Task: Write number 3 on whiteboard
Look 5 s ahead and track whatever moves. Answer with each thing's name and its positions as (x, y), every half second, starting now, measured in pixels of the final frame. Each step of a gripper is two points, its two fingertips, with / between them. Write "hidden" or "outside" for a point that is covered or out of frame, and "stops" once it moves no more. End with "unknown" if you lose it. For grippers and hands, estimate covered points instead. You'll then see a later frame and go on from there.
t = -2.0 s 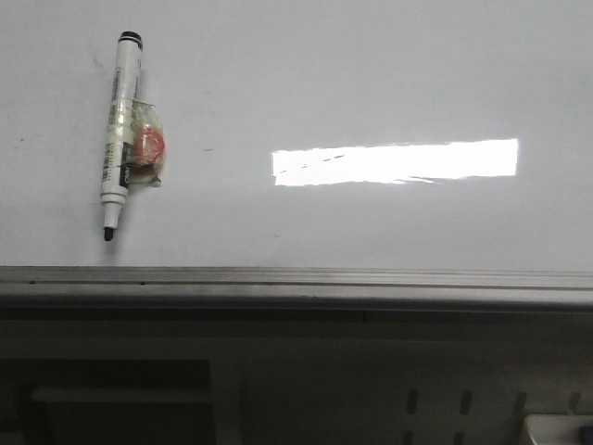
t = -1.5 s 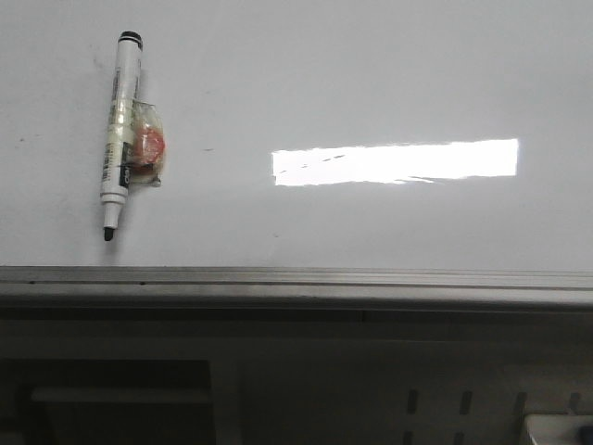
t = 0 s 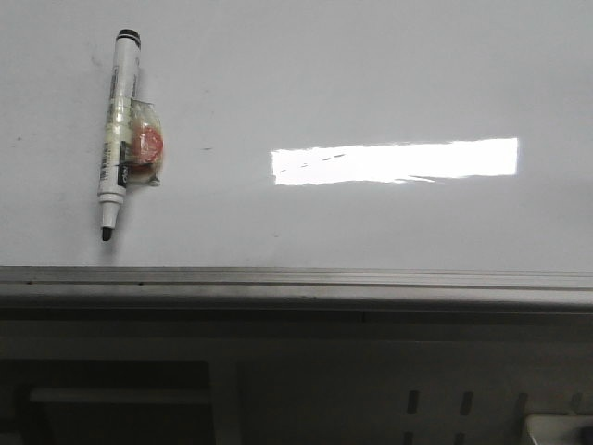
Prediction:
white marker with taped red magnet: (122, 135) (122, 135) (122, 135) (128, 133) (170, 4) (120, 32) (123, 35) (114, 50) (127, 63) (233, 0) (287, 24)
black robot gripper: outside outside (131, 130)/(61, 146) (139, 164)/(96, 161) (172, 53)/(141, 44) (104, 96)/(79, 79) (107, 99)/(82, 82) (93, 122)/(68, 102) (105, 95)/(83, 79) outside outside

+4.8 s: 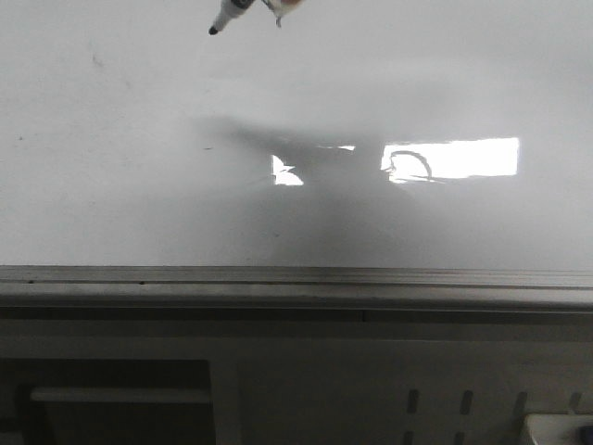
white marker with taped red magnet: (275, 0) (306, 60) (357, 29) (351, 74) hidden hidden hidden hidden hidden hidden hidden
black robot gripper: outside (302, 33)/(322, 28) (358, 4)/(378, 0) (348, 46)/(374, 41) outside outside outside outside outside outside outside

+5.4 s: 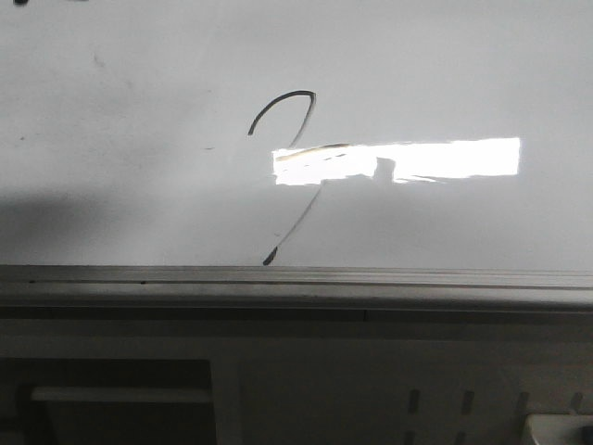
white marker with taped red magnet: (60, 0) (92, 26) (124, 53) (142, 65) (150, 68) (158, 71) (153, 75) (146, 78) stops
black robot gripper: outside outside (158, 135)/(116, 137) (166, 135)/(122, 140) (180, 135)/(132, 145) (195, 135)/(142, 149) (189, 114)/(109, 135) (168, 71)/(60, 102) (126, 6)/(16, 46) outside outside

